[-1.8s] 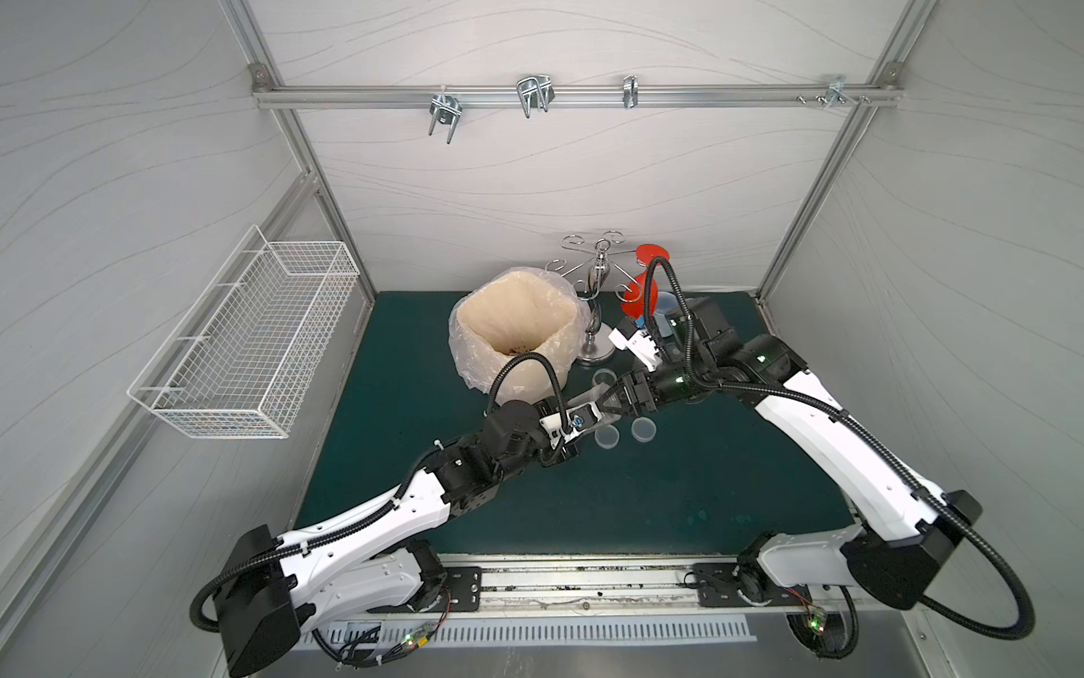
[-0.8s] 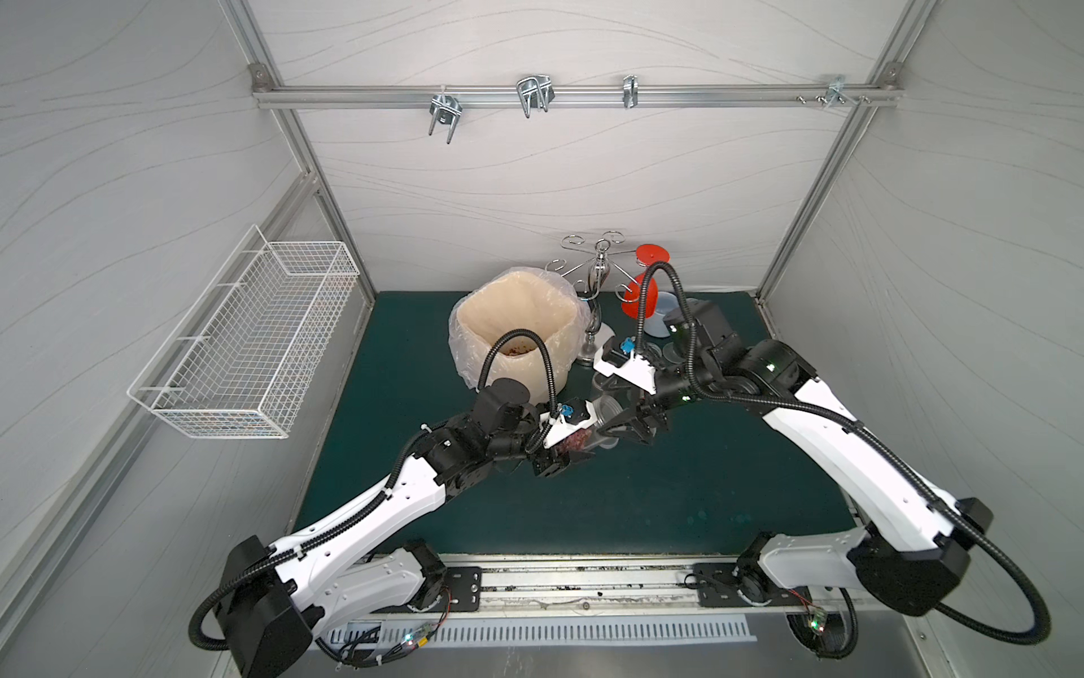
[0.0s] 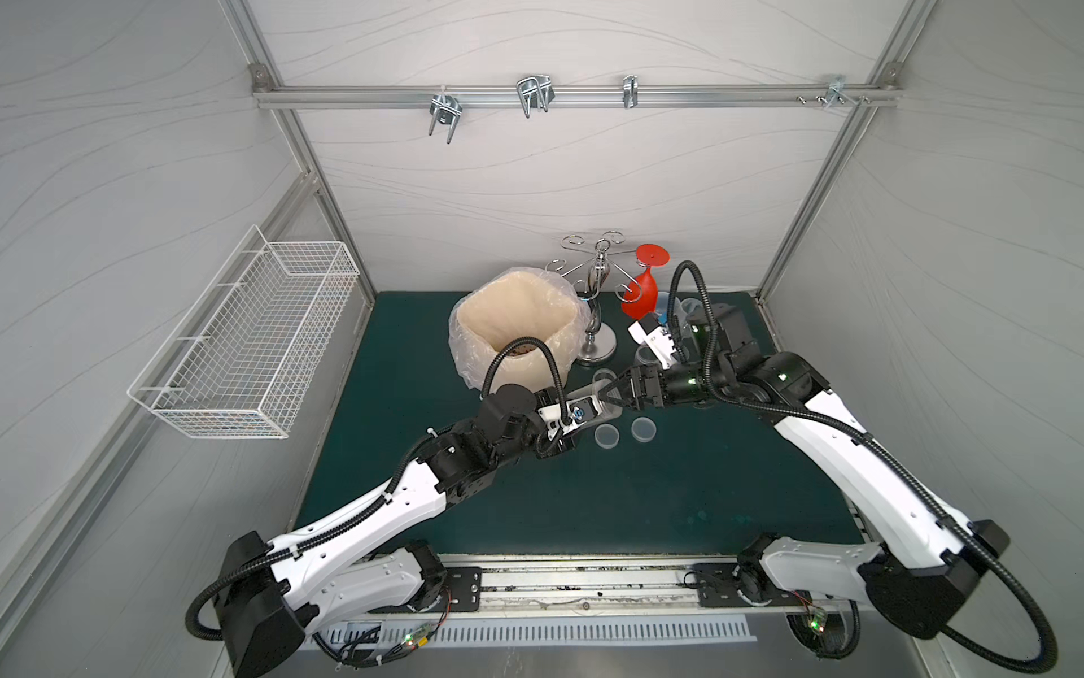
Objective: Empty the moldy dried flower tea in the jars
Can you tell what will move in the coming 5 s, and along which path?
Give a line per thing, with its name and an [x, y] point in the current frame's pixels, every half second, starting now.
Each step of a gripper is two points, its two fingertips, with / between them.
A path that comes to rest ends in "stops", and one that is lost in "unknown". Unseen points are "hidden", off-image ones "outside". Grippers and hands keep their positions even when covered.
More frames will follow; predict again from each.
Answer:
large clear plastic jar: [578, 414] [578, 414] [574, 429] [572, 426] [568, 413] [569, 419] [568, 424] [569, 434] [569, 430] [568, 424] [568, 420]
left gripper: [567, 400]/[584, 434] [567, 400]/[584, 434] [564, 415]/[578, 449] [562, 413]/[576, 447] [556, 401]/[573, 433] [559, 406]/[575, 438] [558, 410]/[574, 443] [560, 420]/[573, 454] [560, 417]/[572, 451] [558, 410]/[572, 444] [558, 407]/[573, 441]
right gripper: [598, 392]/[606, 408] [598, 393]/[606, 410] [593, 400]/[603, 425] [600, 397]/[606, 424] [606, 388]/[613, 405] [589, 396]/[598, 415] [588, 399]/[597, 422] [592, 403]/[595, 438] [591, 401]/[595, 433] [588, 398]/[596, 424] [586, 396]/[596, 419]

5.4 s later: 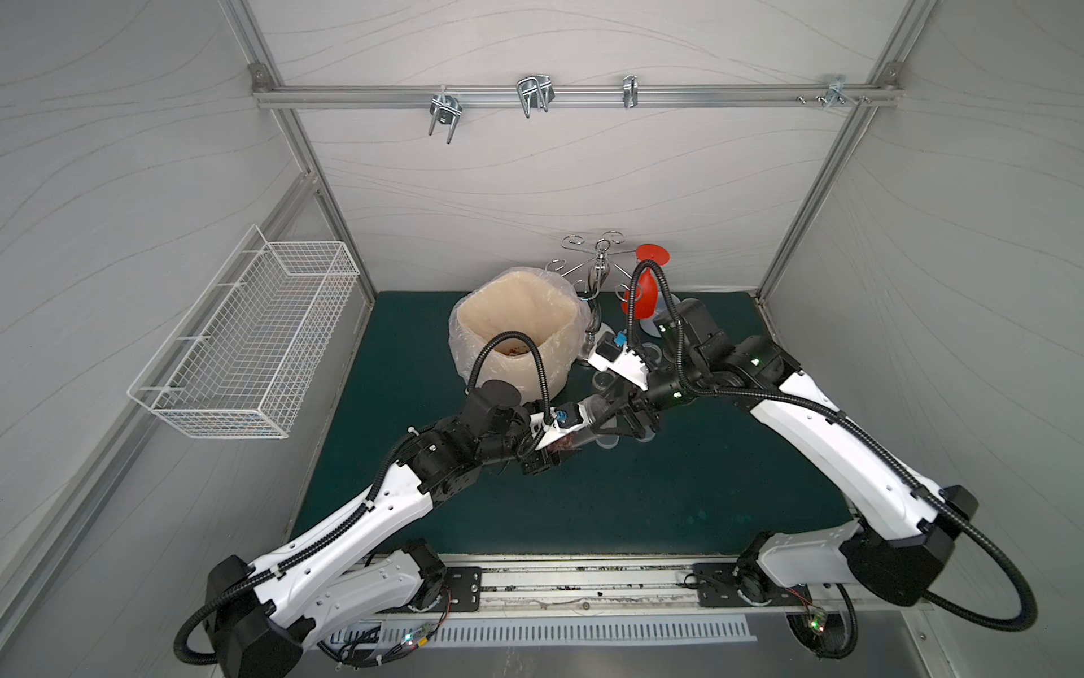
large clear plastic jar: [569, 427] [574, 434] [570, 423] [569, 419] [568, 421] [571, 426] [578, 437] [575, 431] [565, 415] [561, 406] [563, 405]
large clear round lid: [596, 410] [603, 422] [598, 411] [598, 405] [597, 406] [600, 412] [610, 423] [627, 412] [636, 431] [634, 463] [620, 489]
left gripper: [559, 414]/[574, 447] [564, 420]/[576, 454] [560, 409]/[574, 443] [559, 405]/[574, 439] [558, 407]/[572, 441] [560, 413]/[573, 447] [566, 423]/[578, 458] [564, 417]/[576, 451] [553, 403]/[570, 434] [549, 394]/[567, 425] [551, 393]/[570, 423]
right gripper: [588, 400]/[596, 429] [598, 403]/[598, 442] [604, 398]/[610, 415] [589, 397]/[598, 415] [588, 397]/[596, 420] [591, 402]/[598, 430] [607, 404]/[610, 444] [623, 393]/[627, 433] [632, 416]/[635, 447] [627, 450]/[635, 476] [612, 477]/[623, 501]

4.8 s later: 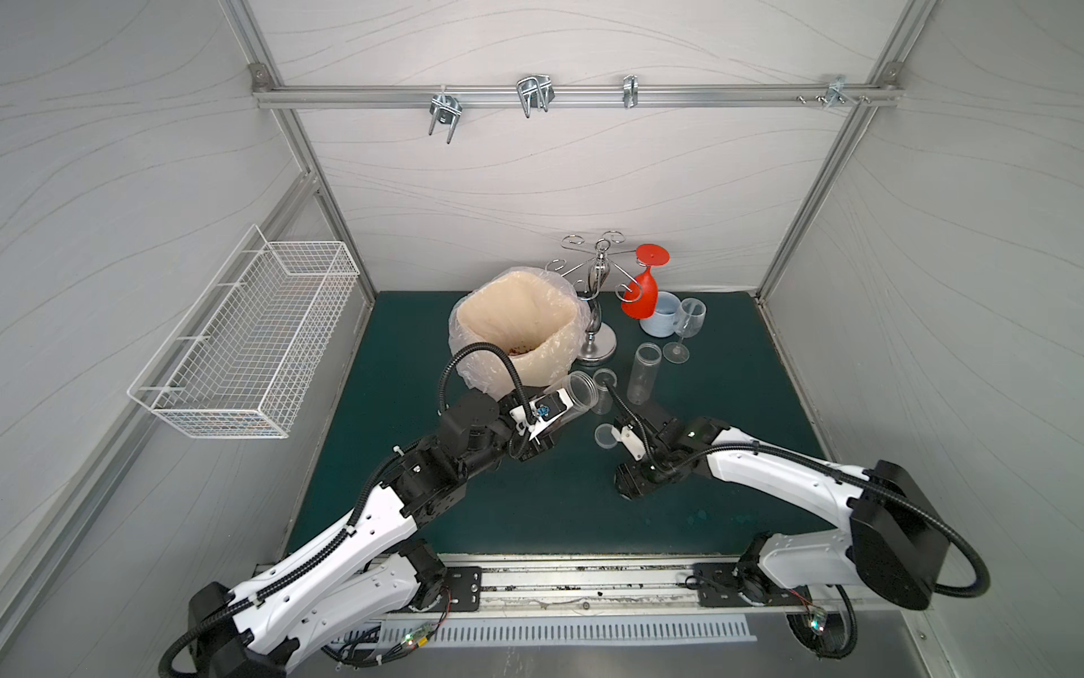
large clear plastic jar: [561, 405] [568, 404] [568, 393] [566, 386] [554, 351] [530, 311] [518, 300] [517, 313] [517, 331] stops
left gripper: [549, 393]/[567, 424] [554, 392]/[574, 422] [553, 384]/[576, 411] [551, 378]/[575, 403] [538, 344]/[564, 366] [516, 306]/[542, 326] [507, 291]/[527, 315] [512, 299]/[521, 328] [518, 315]/[518, 347] [522, 322]/[515, 354] [522, 324]/[515, 356]
right gripper: [618, 475]/[628, 498] [603, 482]/[616, 504] [596, 468]/[607, 490] [602, 449]/[613, 470] [609, 435]/[620, 454] [609, 424]/[620, 443] [624, 406]/[635, 426] [628, 402]/[639, 422] [627, 408]/[639, 427] stops

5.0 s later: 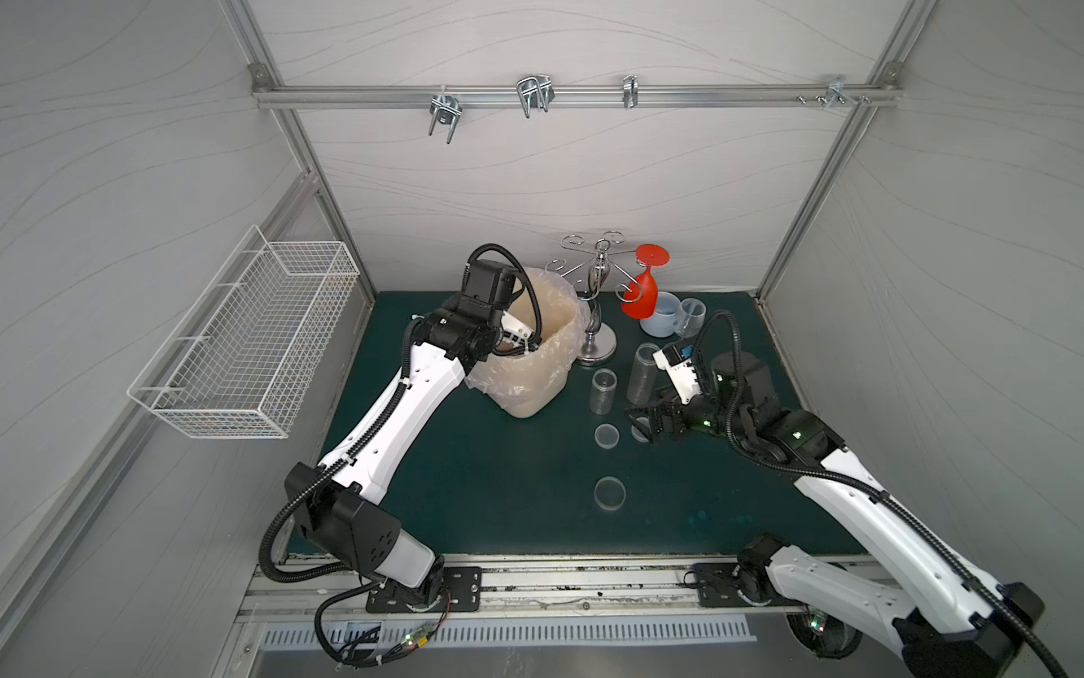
large clear plastic jar: [517, 339] [517, 339] [519, 339] [520, 335] [514, 321] [515, 324] [517, 324] [515, 321] [527, 308] [537, 295] [533, 291]
left gripper: [522, 324]/[515, 356] [522, 324]/[515, 356] [524, 324]/[517, 356] [522, 320]/[517, 352] [510, 307]/[512, 337] [510, 310]/[512, 341] [512, 310]/[513, 341] [510, 307]/[513, 339] [505, 303]/[516, 321] [497, 290]/[514, 294] [491, 266]/[504, 265]
right gripper: [625, 412]/[637, 431] [623, 412]/[635, 431] [621, 409]/[633, 427] [614, 394]/[625, 409] [581, 333]/[590, 343] [546, 301]/[555, 314] [526, 300]/[536, 314] [523, 299]/[534, 312] [535, 290]/[545, 303] [547, 281]/[556, 293] [547, 279]/[556, 293]

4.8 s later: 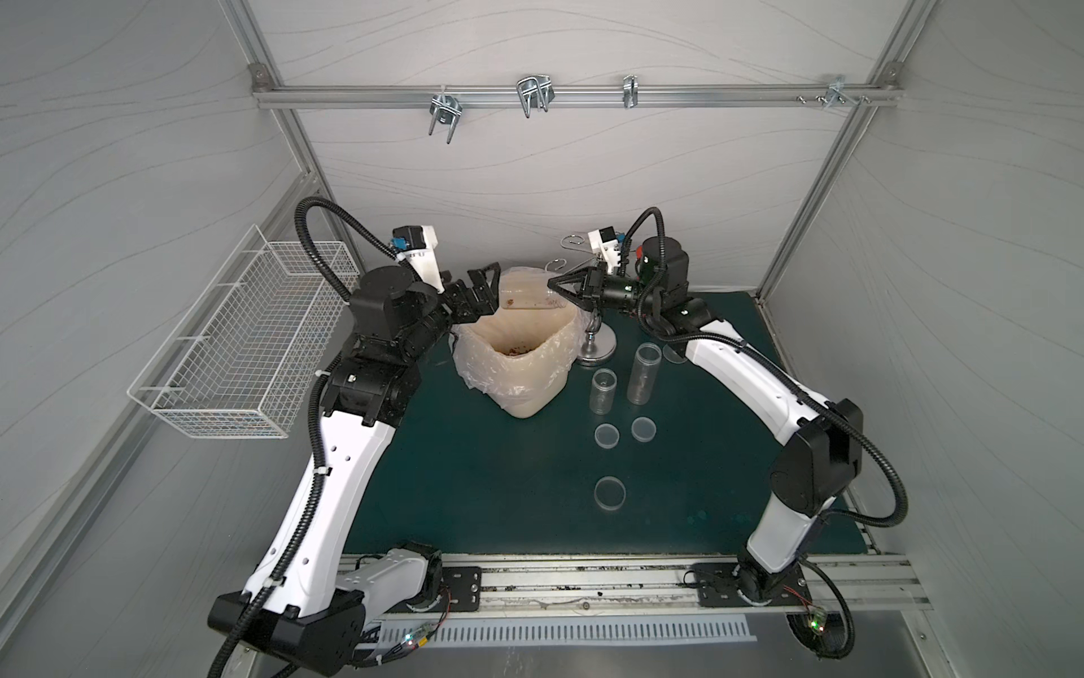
large clear plastic jar: [534, 292] [532, 290] [527, 288] [523, 289] [520, 289] [517, 290] [506, 295] stops
left gripper: [490, 266]/[500, 264] [493, 266]/[510, 266] [505, 258]/[501, 302] [506, 257]/[501, 301] [507, 257]/[501, 301] [508, 256]/[501, 300] [500, 262]/[489, 302] [497, 264]/[488, 301] [497, 264]/[495, 297] stops
right gripper: [547, 280]/[556, 293] [547, 278]/[556, 293] [544, 275]/[552, 290] [540, 276]/[549, 290] [537, 277]/[547, 291] [534, 278]/[544, 292] [549, 280]/[558, 294] [564, 292]/[572, 305] [577, 309]/[586, 322] [591, 327]/[599, 339] [577, 319]/[586, 332]

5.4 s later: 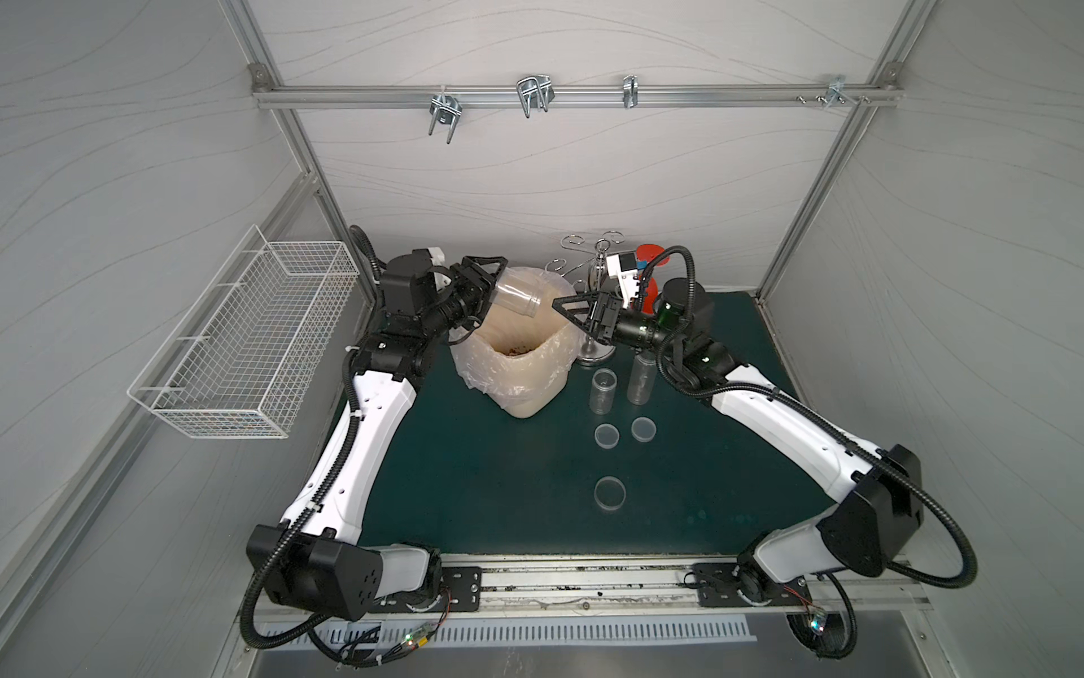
large clear plastic jar: [508, 297] [512, 298] [515, 300] [515, 300] [528, 299] [540, 298] [580, 340] [606, 402] [593, 441] [579, 456] [575, 463]
left gripper: [506, 259]/[491, 305] [510, 263]/[496, 307] [513, 264]/[500, 307] [512, 263]/[500, 307] [507, 265]/[498, 303] [503, 268]/[496, 300] [483, 295]/[482, 325] [476, 322]/[478, 354] stops
right gripper: [552, 300]/[561, 314] [530, 297]/[539, 310] [520, 293]/[528, 307] [517, 292]/[525, 305] [530, 298]/[539, 310] [544, 305]/[552, 315] [585, 344]/[589, 357] [611, 400]/[610, 414] [593, 432]/[594, 454] [576, 444]/[584, 468] [565, 455]/[580, 475]

